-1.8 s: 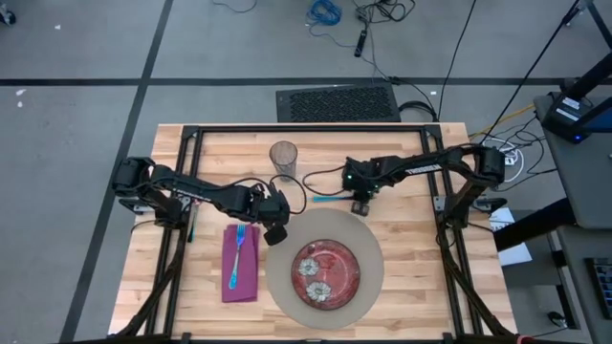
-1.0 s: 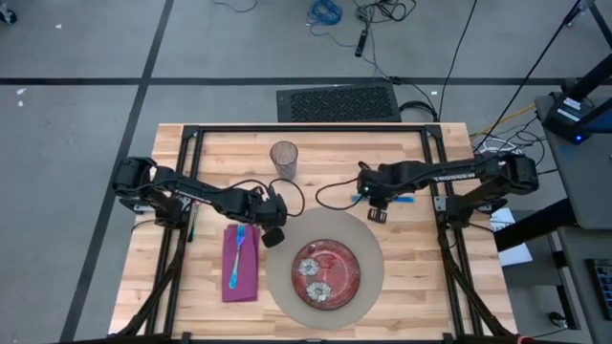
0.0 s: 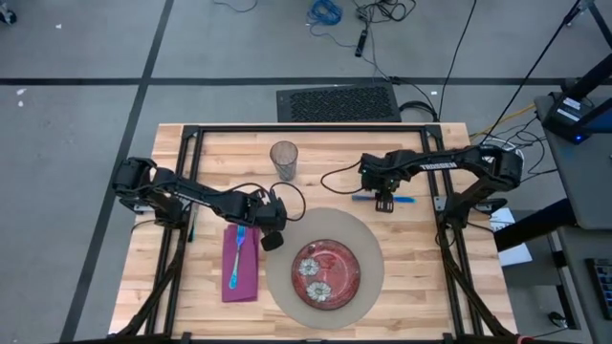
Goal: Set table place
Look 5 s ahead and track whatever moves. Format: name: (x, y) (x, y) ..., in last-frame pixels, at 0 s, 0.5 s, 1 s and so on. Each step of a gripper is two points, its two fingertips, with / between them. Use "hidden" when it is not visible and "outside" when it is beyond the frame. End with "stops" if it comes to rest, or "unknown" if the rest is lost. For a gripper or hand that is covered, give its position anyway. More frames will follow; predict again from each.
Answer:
iridescent blue knife: (382, 199) (386, 202) (390, 205) (395, 206) (400, 206) (394, 206) (393, 205) (395, 212) (398, 219) (402, 230) (403, 239)
robot's right gripper: (381, 199)/(381, 191) (379, 205)/(379, 200) (395, 201)/(392, 197) (400, 206)/(397, 202) (404, 220)/(402, 217) (392, 217)/(389, 211) (389, 218)/(385, 211) (389, 222)/(387, 219) (389, 238)/(389, 237) (395, 250)/(394, 249) (398, 262)/(397, 261)

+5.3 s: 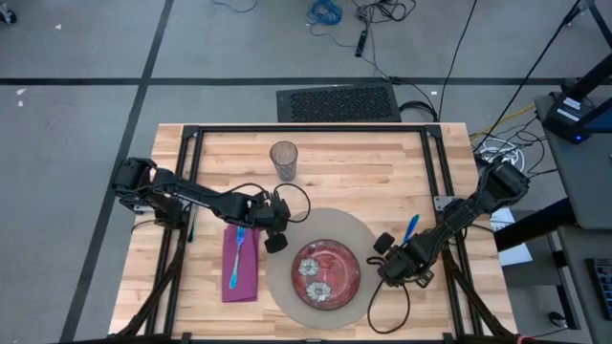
iridescent blue knife: (404, 244) (404, 245) (404, 245) (404, 245) (403, 244) (398, 242) (388, 240) (384, 240) stops
robot's left gripper: (284, 222)/(284, 222) (284, 222)/(284, 222) (286, 223)/(286, 223) (286, 234)/(286, 234) (284, 243)/(284, 243) (282, 249)/(282, 249) stops
robot's right gripper: (400, 267)/(394, 262) (393, 274)/(388, 265) (382, 268)/(382, 257) (391, 235)/(400, 232) (396, 253)/(405, 252) (393, 255)/(401, 254) (391, 253)/(393, 253) (384, 253)/(386, 252) (381, 253)/(385, 253) (381, 252)/(387, 251) (369, 263)/(374, 260)

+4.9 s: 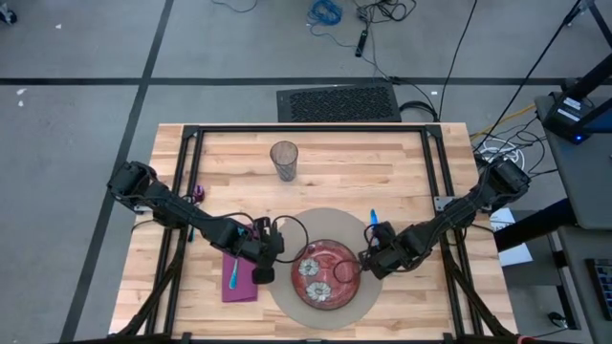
red floral plate: (325, 274) (324, 274) (318, 272) (309, 267) stops
round gray placemat: (325, 269) (324, 269) (319, 267) (311, 262) stops
robot's left gripper: (280, 252)/(280, 252) (262, 256)/(262, 256) (263, 254)/(263, 254) (257, 247)/(257, 247) (239, 221)/(239, 221) (214, 212)/(218, 217) (210, 198)/(218, 203) (201, 189)/(209, 193) (202, 192)/(210, 195) (203, 193)/(204, 193) (211, 195)/(211, 195)
robot's right gripper: (374, 255)/(380, 253) (368, 287)/(372, 283) (360, 296)/(361, 294) (350, 286)/(350, 285) (344, 289)/(344, 289) (352, 298)/(353, 292) (354, 298)/(354, 289) stops

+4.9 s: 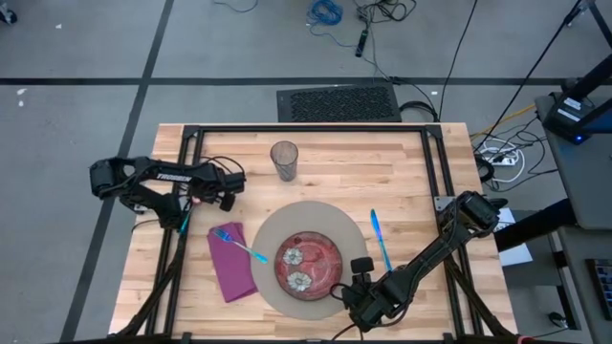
iridescent spoon: (191, 207) (202, 203) (213, 198) (220, 195) (220, 195) (220, 195) (220, 195) (222, 196) (226, 196) (233, 196) (240, 190)
robot's left gripper: (207, 195)/(207, 195) (236, 187)/(236, 187) (242, 180)/(242, 180) (220, 185)/(227, 192) (218, 186)/(225, 191) (217, 193)/(223, 197) (221, 190)/(227, 193) (224, 195)/(225, 196) (229, 193)/(229, 193) (236, 194)/(236, 194) (242, 186)/(242, 186)
robot's right gripper: (354, 296)/(353, 287) (353, 297)/(352, 288) (353, 298)/(351, 288) (352, 301)/(350, 291) (355, 307)/(354, 297) (355, 307)/(353, 297) (354, 307)/(353, 297) (354, 307)/(353, 298) (355, 308)/(354, 298) (353, 306)/(352, 296) (341, 302)/(342, 292)

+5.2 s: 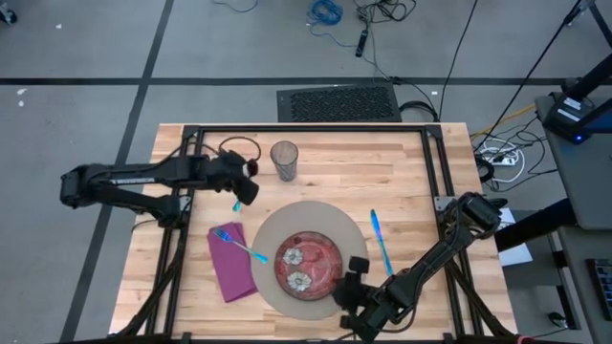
iridescent spoon: (246, 184) (279, 184) (294, 214) (295, 219) (297, 224) (297, 225) (297, 225) (299, 225) (314, 222) (358, 227) (380, 229)
robot's left gripper: (250, 180)/(250, 180) (283, 175)/(283, 175) (300, 211)/(300, 211) (300, 219)/(300, 219) (300, 219)/(300, 219) (303, 212)/(303, 212) (305, 218)/(305, 218) (305, 220)/(305, 220) (304, 229)/(306, 236) stops
robot's right gripper: (330, 290)/(332, 280) (315, 237)/(322, 230) (325, 203)/(333, 197) (351, 191)/(359, 185) (327, 218)/(332, 210) (305, 220)/(311, 207) (296, 217)/(301, 207) (298, 216)/(299, 216) (309, 224)/(309, 223) (362, 231)/(362, 231) (376, 233)/(376, 233)

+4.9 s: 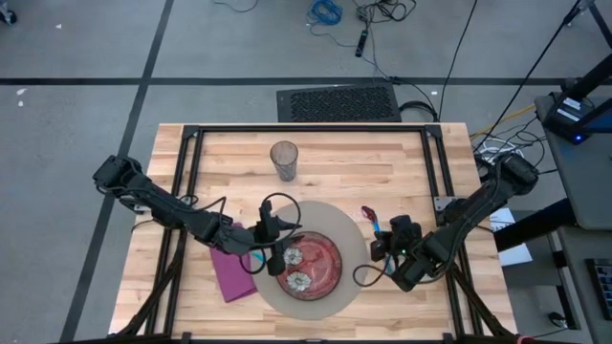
iridescent spoon: (377, 228) (376, 222) (378, 219) (387, 222) (396, 227) (396, 229) (398, 231) stops
robot's left gripper: (303, 228)/(305, 236) (301, 241)/(302, 248) (295, 256)/(296, 264) (294, 256)/(295, 264) (295, 250)/(296, 258) (296, 250)/(297, 257) (295, 253)/(296, 260) stops
robot's right gripper: (375, 233)/(375, 233) (372, 230)/(372, 230) (370, 225)/(370, 225) (385, 224)/(385, 224) (390, 231)/(390, 231) (390, 234)/(392, 233) (395, 237)/(402, 235) (391, 252)/(396, 250) (389, 255)/(389, 255) (384, 263)/(384, 263) (404, 245)/(404, 245)

